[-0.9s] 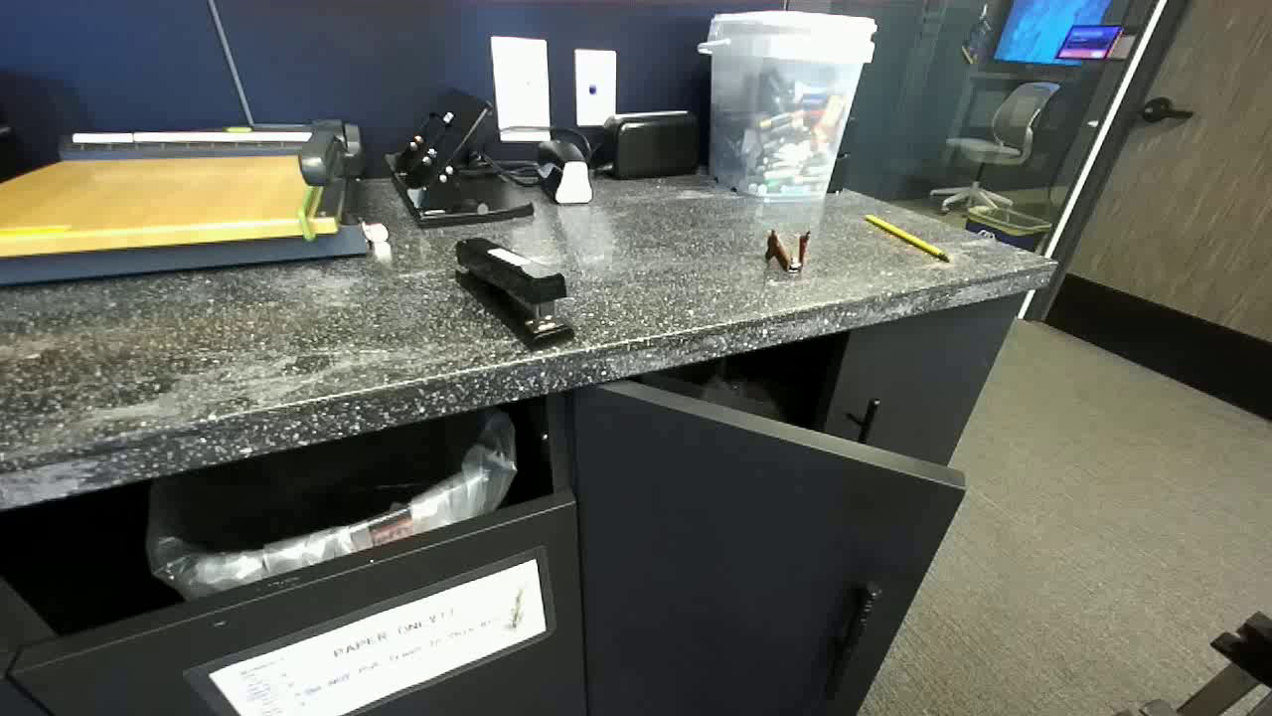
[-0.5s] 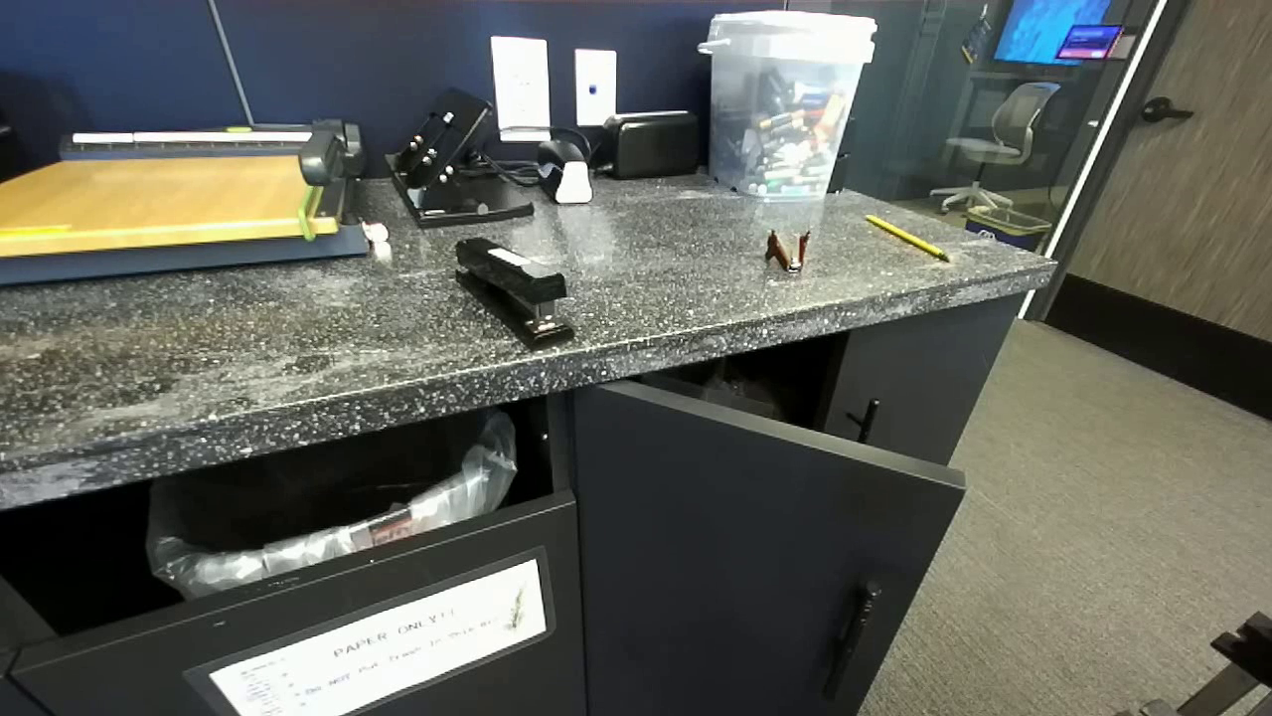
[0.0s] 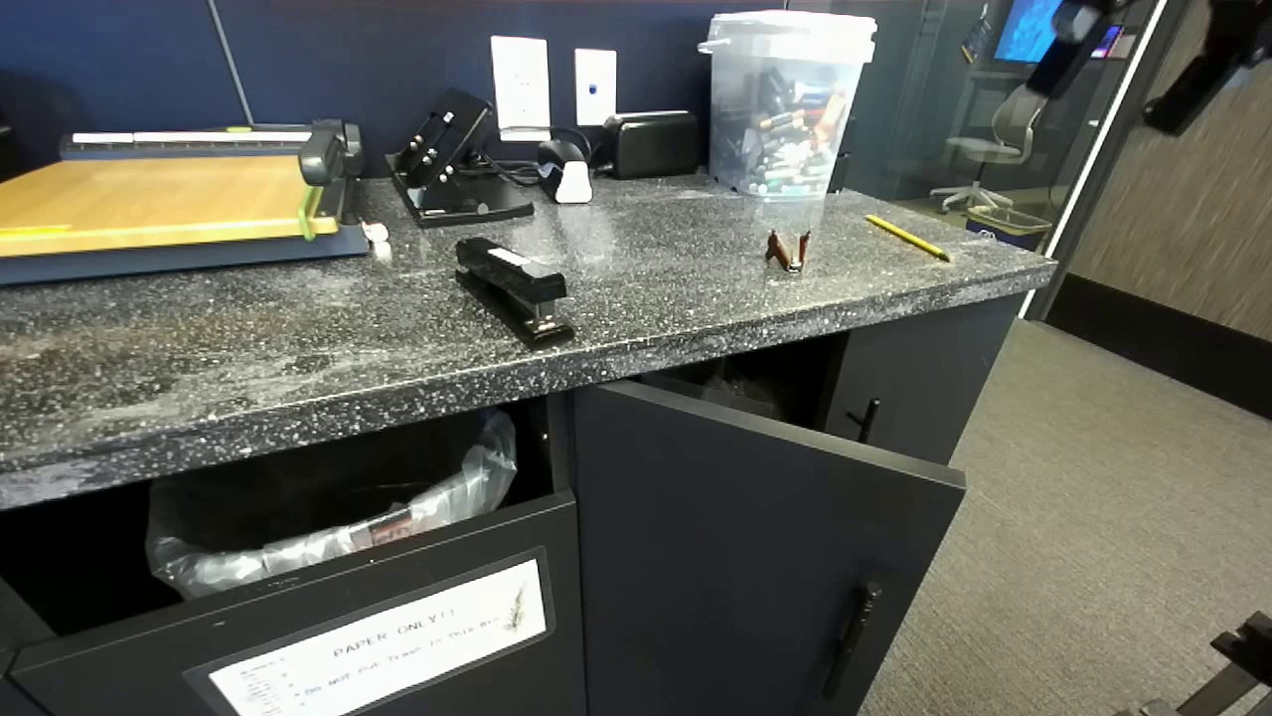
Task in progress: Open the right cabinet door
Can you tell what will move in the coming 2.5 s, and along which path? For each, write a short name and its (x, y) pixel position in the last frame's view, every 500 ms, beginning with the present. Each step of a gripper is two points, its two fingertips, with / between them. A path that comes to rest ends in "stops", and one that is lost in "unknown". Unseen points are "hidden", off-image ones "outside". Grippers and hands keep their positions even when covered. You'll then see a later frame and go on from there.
gripper: (1156, 128)/(1046, 98) (1023, 308)/(944, 307) (970, 409)/(905, 418) (946, 435)/(884, 446) (893, 446)/(853, 452) (853, 430)/(842, 431)

